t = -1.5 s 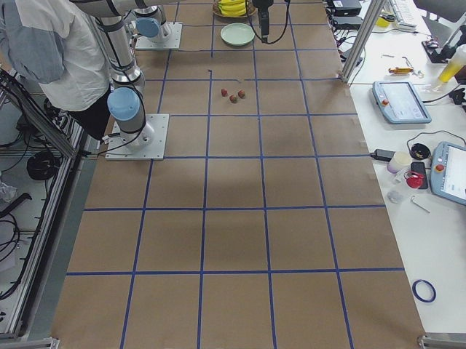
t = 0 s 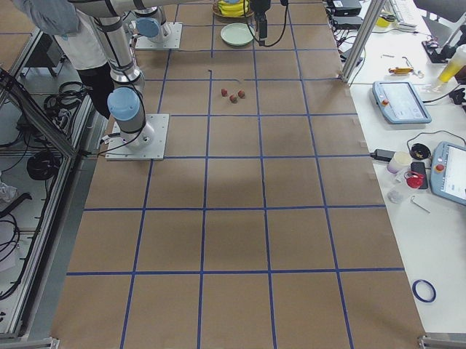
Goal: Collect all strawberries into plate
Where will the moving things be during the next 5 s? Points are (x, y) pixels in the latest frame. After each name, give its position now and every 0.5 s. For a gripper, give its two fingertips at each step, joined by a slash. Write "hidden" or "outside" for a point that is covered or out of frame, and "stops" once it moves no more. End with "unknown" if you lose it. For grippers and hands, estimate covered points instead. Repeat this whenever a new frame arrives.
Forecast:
red strawberry: (241, 94) (241, 94) (241, 94) (241, 94) (241, 94) (241, 94) (242, 89) (243, 82) (237, 64) stops
robot's right gripper: (259, 32)/(262, 45) (257, 39)/(259, 52) (248, 70)/(251, 83) (243, 81)/(246, 94) (244, 86)/(246, 97) (241, 88)/(242, 98) (241, 91)/(241, 96) (242, 76)/(243, 81) (236, 61)/(235, 65) (236, 58)/(236, 68) (230, 78)/(229, 90)

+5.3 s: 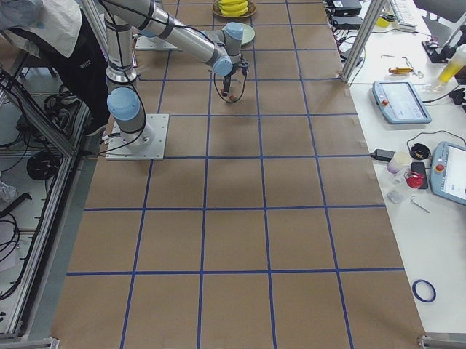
red strawberry: (224, 92) (224, 92) (229, 81) (235, 67) (234, 69) (232, 71) hidden hidden hidden (232, 71) (232, 71)
red strawberry: (233, 98) (233, 98) (233, 98) (233, 98) (233, 98) (233, 98) (233, 98) (233, 98) (238, 87) (243, 74) (243, 71)
robot's right gripper: (225, 83)/(225, 94) (224, 87)/(223, 95) (229, 83)/(229, 87) (235, 63)/(235, 68) (233, 62)/(232, 71) (240, 66)/(242, 78) (238, 84)/(240, 96) (231, 92)/(233, 102) (236, 92)/(236, 97) (243, 73)/(243, 78) (244, 65)/(243, 70)

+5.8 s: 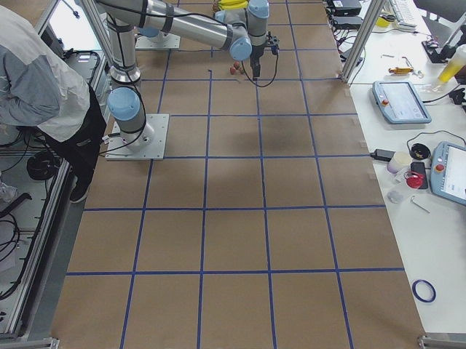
robot's left gripper: outside outside outside (248, 6)/(249, 16) (242, 36)/(241, 44) (238, 51)/(237, 59) (238, 57)/(237, 65) (236, 61)/(236, 67) (242, 55)/(241, 58) (245, 30)/(245, 34) (237, 29)/(236, 34)
robot's right gripper: (252, 66)/(254, 79) (252, 46)/(254, 60) (246, 36)/(249, 50) (246, 36)/(249, 50) stops

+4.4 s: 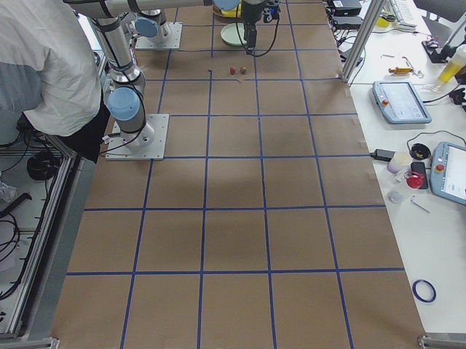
red strawberry: (242, 70) (242, 70) (242, 70) (243, 70) (243, 69) (244, 69) (241, 60) (236, 44) (232, 36) stops
robot's left gripper: (246, 33)/(245, 37) (237, 29)/(237, 33) (243, 32)/(245, 43) (246, 52)/(249, 62) (244, 63)/(247, 72) (243, 67)/(245, 72) (246, 57)/(247, 61) (240, 31)/(240, 35) (234, 32)/(235, 38) (238, 41)/(241, 51) (235, 58)/(239, 67)

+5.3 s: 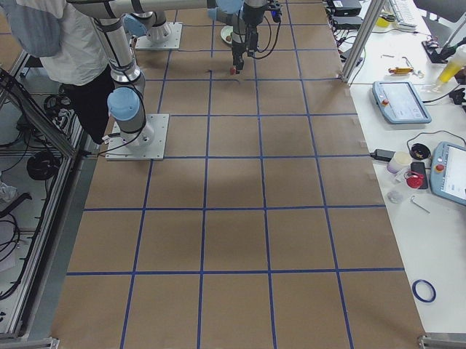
red strawberry: (232, 71) (234, 67) (236, 63) (240, 47) (241, 39) stops
robot's left gripper: (234, 63)/(237, 72) (232, 67)/(234, 73) (236, 63)/(237, 66) (242, 39)/(242, 43) (237, 31)/(238, 35) (240, 23)/(239, 31) (248, 9)/(248, 18) outside/(259, 3) outside outside outside
robot's right gripper: (248, 42)/(250, 56) (248, 43)/(250, 56) (248, 43)/(250, 56) (248, 43)/(250, 57) (248, 43)/(250, 57) (248, 43)/(251, 57) (248, 43)/(251, 57) (248, 43)/(250, 56) (253, 40)/(256, 54) (259, 38)/(261, 51) (259, 37)/(261, 51)

